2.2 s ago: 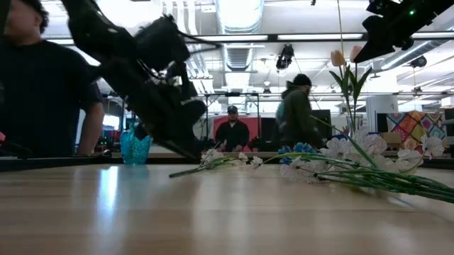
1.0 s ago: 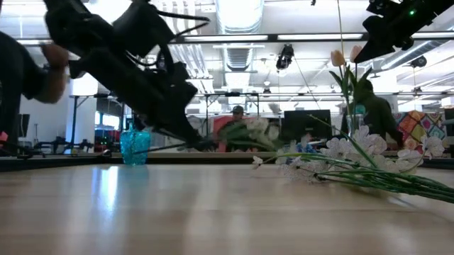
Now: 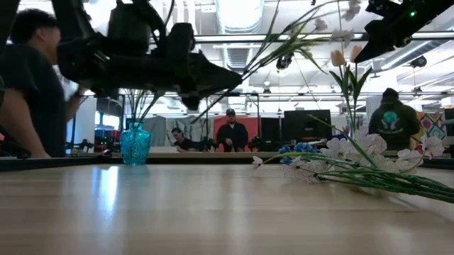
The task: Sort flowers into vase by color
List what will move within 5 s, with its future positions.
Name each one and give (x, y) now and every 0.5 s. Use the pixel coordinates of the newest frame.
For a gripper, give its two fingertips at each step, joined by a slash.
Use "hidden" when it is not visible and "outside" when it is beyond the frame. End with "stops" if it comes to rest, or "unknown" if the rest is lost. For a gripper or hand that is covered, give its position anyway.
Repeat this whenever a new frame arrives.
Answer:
white flower bunch: (287, 46) (282, 32) (267, 31) (261, 28) (267, 25) (269, 22) (266, 21) (281, 21) (319, 19) (356, 19) (389, 24)
robot's left gripper: (241, 79)/(241, 79) (256, 60)/(256, 60) (252, 44)/(252, 44) (253, 31)/(253, 31) (276, 22)/(276, 22) (273, 18)/(273, 18) (268, 15)/(268, 15) (271, 22)/(271, 22) (275, 52)/(275, 46) (277, 61)/(277, 54) (277, 64)/(277, 57)
robot's right gripper: (355, 64)/(355, 64) (349, 58)/(349, 58) (324, 55)/(324, 55) (316, 37)/(314, 43) (291, 20)/(289, 28) (281, 5)/(277, 17) outside/(275, 11) (263, 4)/(263, 10) (288, 0)/(288, 0) (342, 19)/(343, 19) (374, 23)/(375, 23)

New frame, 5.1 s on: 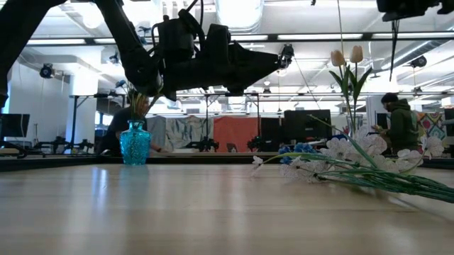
white flower bunch: (395, 25) (370, 25) (357, 34) (347, 41) (347, 40) (346, 43) (342, 53) (339, 61) (341, 69) (344, 74) (344, 76)
robot's right gripper: (377, 24)/(377, 24) (354, 42)/(355, 42) (339, 63)/(339, 63) (340, 63)/(340, 63) (339, 57)/(339, 57) (339, 59)/(339, 59) (335, 76)/(335, 76) (333, 83)/(335, 82) (332, 80)/(341, 76) (331, 74)/(343, 70) (330, 71)/(344, 67)

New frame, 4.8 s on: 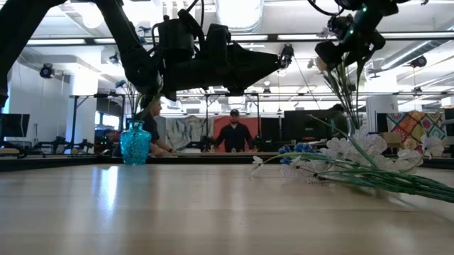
white flower bunch: (343, 75) (344, 78) (343, 80) (343, 82) (343, 82) (344, 82) (345, 82) (347, 82) (350, 82) stops
robot's right gripper: (330, 69)/(344, 64) (327, 79)/(341, 76) (327, 83)/(339, 80) (333, 82)/(336, 81) (342, 82)/(342, 82) (340, 84)/(346, 81) (351, 86)/(355, 84) (353, 80)/(353, 80) (361, 86)/(361, 86) (360, 79)/(363, 77) (361, 61)/(368, 61)

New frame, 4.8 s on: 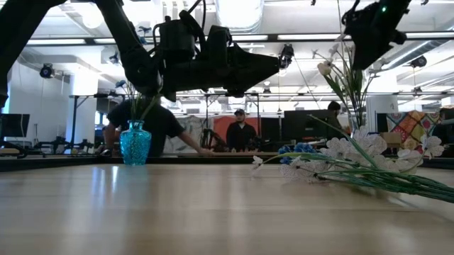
blue flower bunch: (311, 156) (311, 156) (311, 156) (311, 156) (311, 156) (311, 156) (309, 156) (271, 145) (258, 64) (244, 15) (236, 14)
robot's left gripper: (278, 67)/(277, 60) (279, 69)/(279, 64) (275, 86)/(275, 85) (241, 99)/(241, 99) (178, 86)/(178, 86) (153, 98)/(153, 98) (155, 102)/(155, 102) (162, 87)/(162, 87) (177, 48)/(177, 48) (218, 19)/(218, 14) (229, 8)/outside
robot's right gripper: (357, 68)/(364, 68) (370, 50)/(372, 52) (363, 73)/(363, 73) (351, 67)/(351, 67) (321, 80)/(320, 82) (310, 133)/(322, 139) (300, 166)/(313, 166) (297, 152)/(297, 152) (259, 66)/(260, 66) (244, 17)/(244, 17) (230, 14)/(230, 14)

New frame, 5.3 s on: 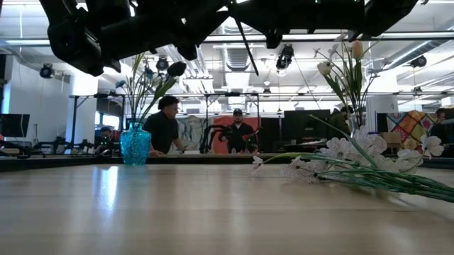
blue flower bunch: (236, 14) (236, 14) (222, 16) (199, 18) (168, 29) (144, 39) (144, 50) (143, 60) (141, 63) (146, 66) (152, 68)
robot's left gripper: (228, 13)/(227, 2) outside outside (217, 6)/(217, 6) (175, 43)/(175, 43) (153, 55)/(153, 55) (152, 64)/(152, 64) (154, 77)/(154, 77) (146, 81)/(148, 81) (149, 86)/(156, 89) (156, 84)/(160, 87)
robot's right gripper: (230, 11)/(230, 12) (229, 8)/(229, 9) (229, 24)/(229, 26) (233, 35)/(238, 40) (241, 30)/(244, 34) (241, 32)/(243, 35) stops

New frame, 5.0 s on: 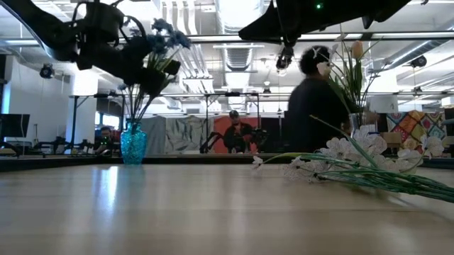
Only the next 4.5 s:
blue flower bunch: (152, 68) (147, 74) (143, 74) (133, 72) (129, 69) (140, 86) stops
robot's left gripper: (156, 84)/(160, 87) (144, 94)/(151, 97) (137, 91)/(147, 96) (121, 90)/(132, 95) (114, 83)/(124, 86) (119, 105)/(126, 107) (111, 108)/(120, 112) (102, 99)/(114, 103) (81, 91)/(87, 95) (97, 71)/(98, 71)
robot's right gripper: (241, 35)/(243, 36) (242, 37)/(243, 39) (242, 37)/(243, 39) (242, 38)/(243, 40) (243, 41)/(244, 43) (243, 44)/(244, 45) (243, 44)/(244, 45) (243, 44)/(244, 45) (243, 44)/(244, 45) (249, 55)/(249, 57)

